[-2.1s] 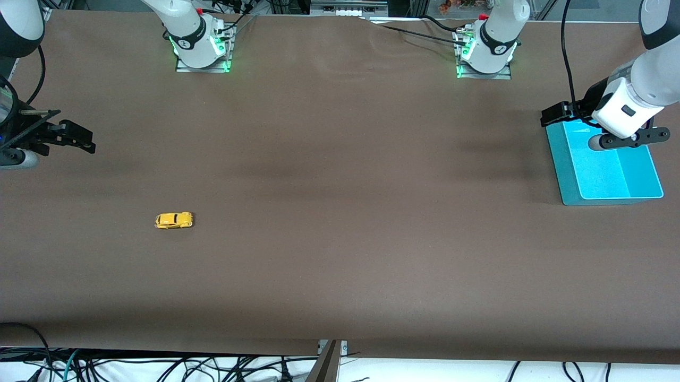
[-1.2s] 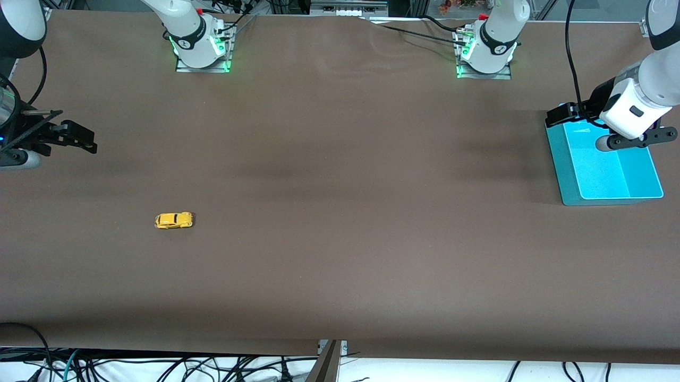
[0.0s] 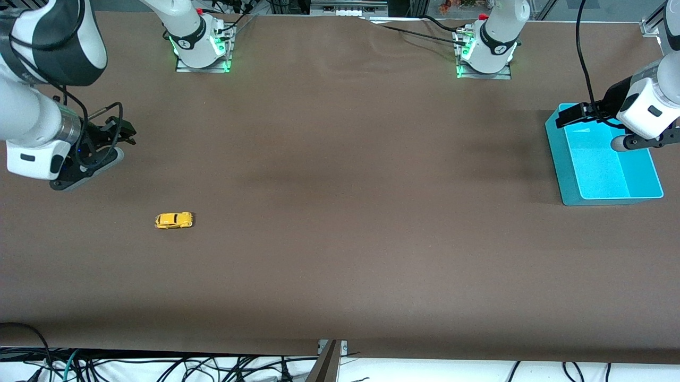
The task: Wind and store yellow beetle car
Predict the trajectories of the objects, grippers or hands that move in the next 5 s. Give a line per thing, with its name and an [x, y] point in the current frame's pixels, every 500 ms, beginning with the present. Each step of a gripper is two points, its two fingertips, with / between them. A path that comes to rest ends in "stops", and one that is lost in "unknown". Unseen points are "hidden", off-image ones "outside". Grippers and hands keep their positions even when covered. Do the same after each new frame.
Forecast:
yellow toy beetle car: [174, 221] [174, 221] [174, 221] [174, 221] [174, 221] [174, 221] [174, 221] [174, 222] [161, 221] [131, 217] [125, 216]
robot's right gripper: [96, 163]/[130, 142] [107, 197]/[126, 167] [133, 209]/[144, 179] [151, 223]/[158, 194] [169, 231]/[175, 204] [167, 232]/[171, 205] [166, 231]/[169, 208] [168, 226]/[169, 214] [156, 225]/[158, 213] [121, 221]/[124, 210] [115, 220]/[118, 209]

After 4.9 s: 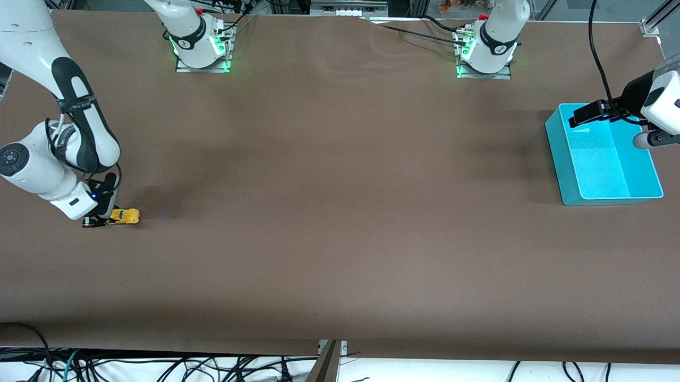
yellow toy beetle car: [121, 216] [138, 216] [259, 215] [387, 214] [516, 213] [588, 212] [613, 212] stops
robot's left gripper: [572, 123]/[608, 117] [572, 123]/[608, 117] [576, 122]/[612, 117] [576, 122]/[612, 117] [576, 122]/[612, 117] [574, 122]/[610, 117] [574, 122]/[610, 117] [579, 134]/[614, 129] [592, 164]/[625, 158] [598, 181]/[631, 175] [610, 190]/[641, 186]
robot's right gripper: [114, 220]/[117, 209] [126, 225]/[130, 204] [115, 235]/[120, 207] [108, 236]/[120, 206] [99, 225]/[121, 198] [105, 211]/[134, 191] [109, 200]/[141, 186] [104, 186]/[139, 181] [99, 182]/[133, 179] [90, 179]/[125, 177] [87, 177]/[122, 175]

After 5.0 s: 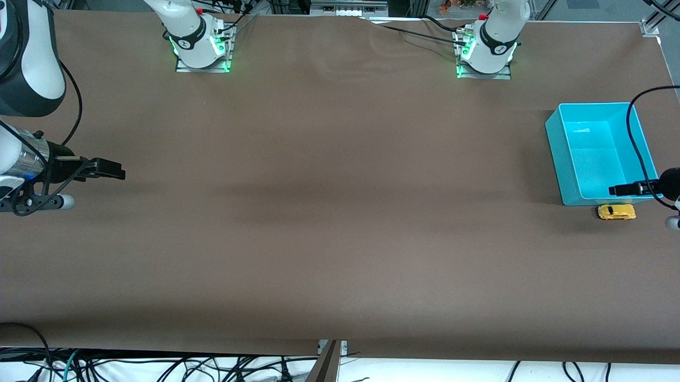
robot's left gripper: [611, 191]/[641, 187] [624, 204]/[656, 207] [617, 204]/[647, 212] [614, 206]/[644, 214] [613, 205]/[642, 213] [611, 206]/[639, 212] [606, 194]/[631, 195] [609, 203]/[635, 203] [608, 204]/[634, 205] [613, 203]/[639, 214] [619, 204]/[641, 225]

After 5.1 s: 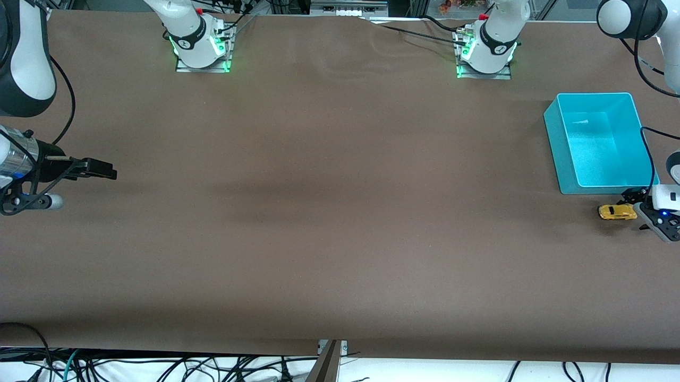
yellow toy beetle car: [617, 212] [618, 212] [617, 212] [621, 212] [644, 208] [648, 184] [614, 152] [590, 130] [580, 130] stops
robot's left gripper: [620, 204]/[641, 227] [619, 204]/[637, 227] [608, 195]/[623, 219] [611, 203]/[619, 215] [647, 207]/[656, 220] [641, 157]/[649, 171] [592, 125]/[599, 137] [591, 122]/[597, 134] [581, 125]/[585, 136] [579, 121]/[584, 134] [607, 126]/[620, 151]

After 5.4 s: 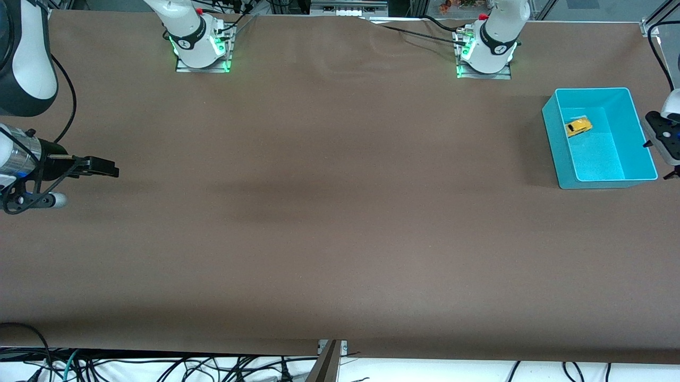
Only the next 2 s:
robot's left gripper: [648, 148]/[668, 177] [647, 137]/outside [615, 136]/[656, 151] [579, 139]/[617, 145] [575, 128]/[612, 133]

